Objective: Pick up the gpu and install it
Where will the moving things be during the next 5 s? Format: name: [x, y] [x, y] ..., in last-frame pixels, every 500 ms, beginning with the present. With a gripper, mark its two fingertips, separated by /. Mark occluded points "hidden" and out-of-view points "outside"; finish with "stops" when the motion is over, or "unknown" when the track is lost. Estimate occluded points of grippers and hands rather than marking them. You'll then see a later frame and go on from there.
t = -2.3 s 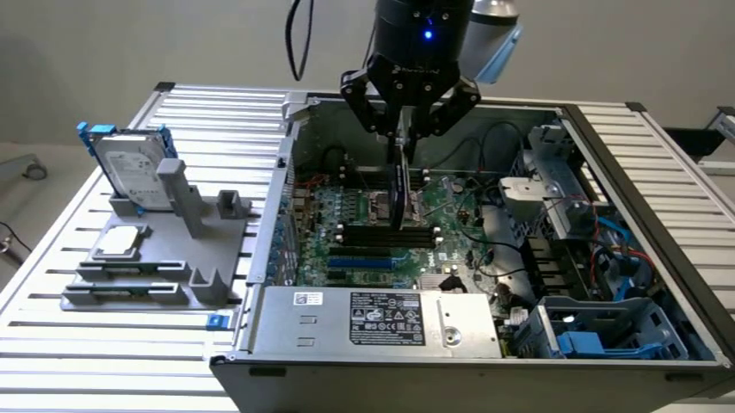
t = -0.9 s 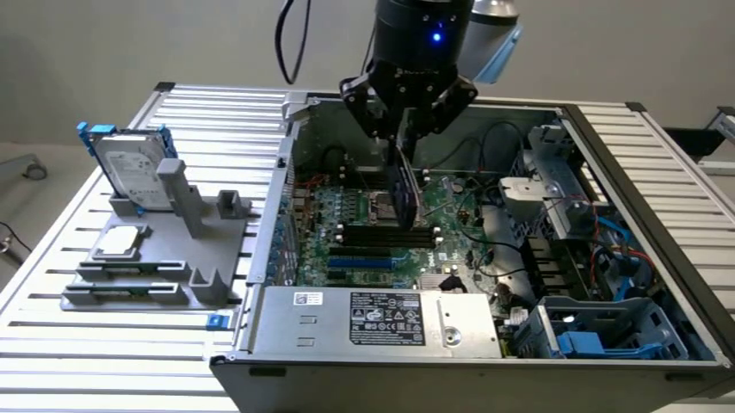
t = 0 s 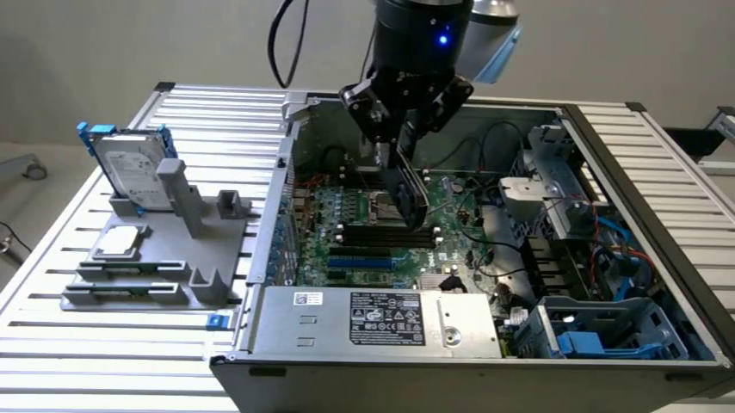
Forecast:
gripper: [400, 159]/[387, 162] [399, 159]/[387, 163] [398, 160]/[387, 164] [398, 161]/[387, 166] [397, 162]/[387, 167] [396, 162]/[387, 169] [395, 163]/[388, 170] [395, 164]/[388, 172] [394, 166]/[388, 174] [393, 170]/[389, 178] [393, 173]/[390, 182]

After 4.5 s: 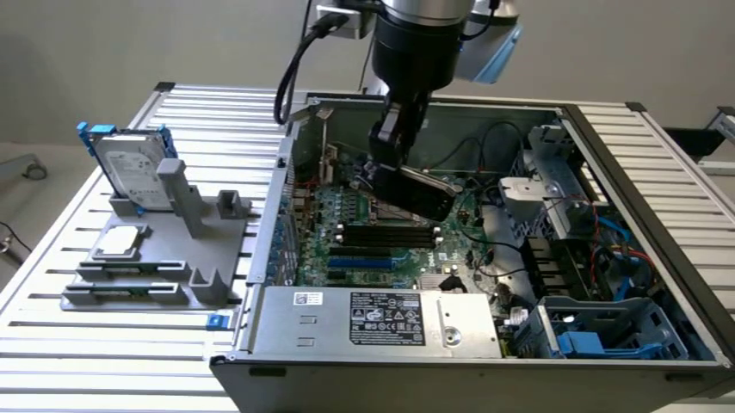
graphics card with black cooler: [390, 180] [391, 183] [393, 186] [395, 188] [397, 191] [390, 193] [382, 195] [378, 199] [377, 201] stops
gripper: [393, 170]/[389, 178] [393, 173]/[390, 182] [394, 175]/[393, 184] [397, 177]/[396, 186] [398, 178]/[399, 188] [393, 180]/[394, 189] [383, 183]/[384, 193] [379, 188]/[381, 197] stops

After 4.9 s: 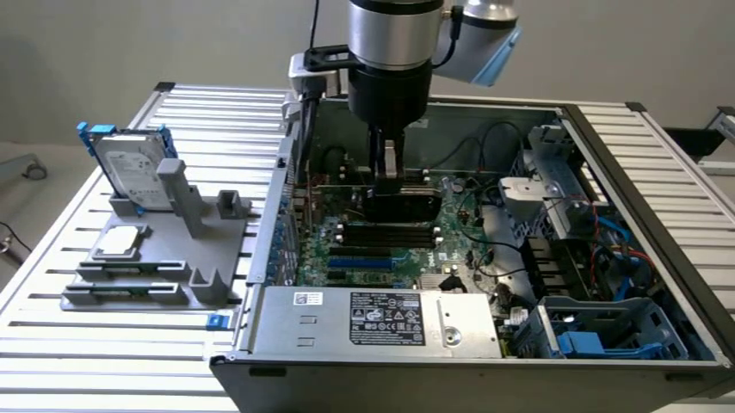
graphics card with black cooler: [376, 204] [375, 211] [374, 217] [372, 222] [368, 227] [362, 231] [359, 233] [358, 235] stops
gripper: [378, 192]/[380, 202] [378, 199]/[379, 209] [377, 206]/[378, 216] [376, 211]/[377, 221] [371, 216]/[372, 226] [366, 221]/[367, 231] [365, 223]/[366, 233] [364, 227]/[365, 236] stops

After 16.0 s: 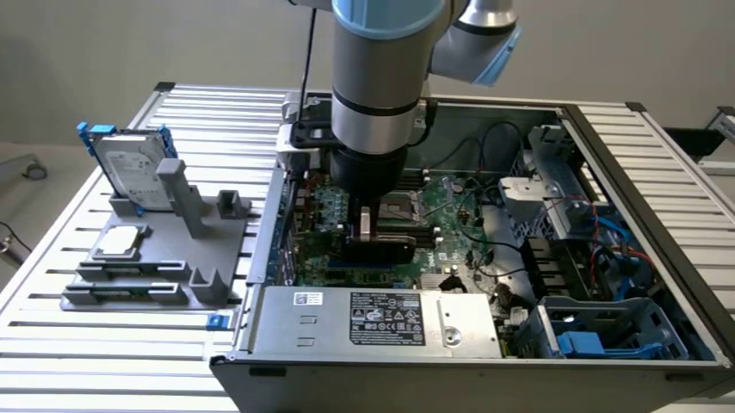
gripper: [357, 237]/[357, 247] [356, 237]/[357, 247] [357, 236]/[357, 246] [357, 237]/[358, 248] [357, 238]/[358, 248] [357, 238]/[358, 249] [357, 239]/[358, 249] [357, 239]/[358, 249] [357, 237]/[358, 249] [356, 225]/[357, 249] [356, 217]/[357, 241]

